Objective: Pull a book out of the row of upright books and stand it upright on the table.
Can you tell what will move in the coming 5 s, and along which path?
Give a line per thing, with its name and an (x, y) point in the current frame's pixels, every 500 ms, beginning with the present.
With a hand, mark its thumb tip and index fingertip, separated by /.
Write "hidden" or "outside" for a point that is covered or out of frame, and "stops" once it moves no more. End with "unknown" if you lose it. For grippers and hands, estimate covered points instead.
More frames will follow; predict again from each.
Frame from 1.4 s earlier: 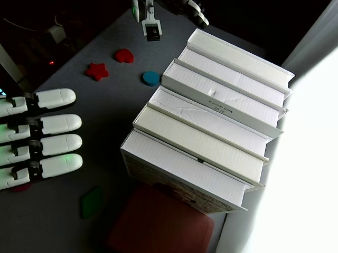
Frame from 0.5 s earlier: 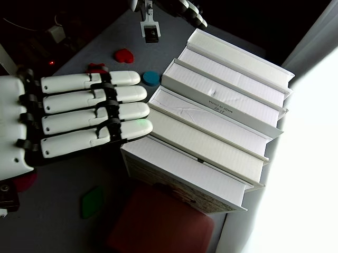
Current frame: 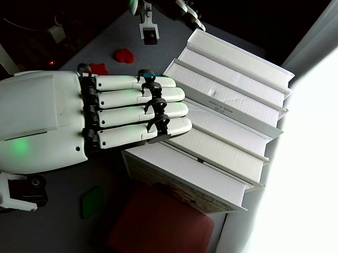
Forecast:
Fashion India book: (195, 141) (185, 132) (174, 122) (162, 113) (146, 106) (136, 101) (136, 101) (136, 101) (133, 100) (125, 97) (108, 90)
book with cream pages: (189, 159) (189, 159) (190, 158) (190, 158) (190, 158) (190, 158) (190, 158) (190, 158) (187, 161) (184, 164) (180, 169)
book with brown picture cover: (177, 178) (177, 178) (178, 177) (178, 177) (178, 177) (178, 177) (178, 177) (178, 177) (175, 181) (172, 185) (169, 192)
left robot hand: (119, 134)/(192, 125) (102, 120)/(173, 107) (84, 106)/(154, 90) (67, 96)/(135, 78) (50, 94)/(114, 75) (46, 93)/(109, 66) (63, 96)/(126, 46) (81, 97)/(141, 34) (90, 96)/(131, 42) (86, 90)/(117, 42) (62, 79)/(97, 30)
right robot hand: (134, 15)/(204, 31) (133, 14)/(204, 30) (132, 12)/(203, 30) (133, 12)/(202, 29) (134, 14)/(200, 28) (135, 14)/(200, 28) (134, 12)/(202, 29) (134, 11)/(203, 29) (134, 11)/(201, 28) (134, 10)/(201, 27) (133, 7)/(203, 29)

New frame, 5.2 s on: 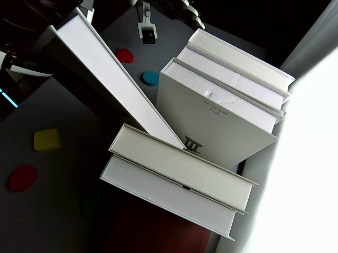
Fashion India book: (101, 87) (98, 79) (94, 71) (91, 65) (90, 69) (75, 75) (60, 84) (49, 85) (52, 79) (60, 65) (80, 58)
left robot hand: (53, 75)/(89, 25) (61, 67)/(94, 27) (69, 59)/(99, 29) (79, 54)/(108, 30) (85, 58)/(125, 34) (54, 67)/(101, 54) (39, 88)/(106, 57) (27, 90)/(114, 26) (28, 83)/(116, 16) (49, 88)/(128, 48) (58, 98)/(129, 79)
right robot hand: (133, 6)/(203, 29) (134, 8)/(204, 30) (134, 10)/(205, 30) (135, 12)/(205, 31) (136, 11)/(205, 31) (136, 11)/(205, 30) (137, 11)/(205, 29) (138, 13)/(201, 27) (138, 12)/(205, 30) (138, 10)/(205, 30) (137, 8)/(205, 29)

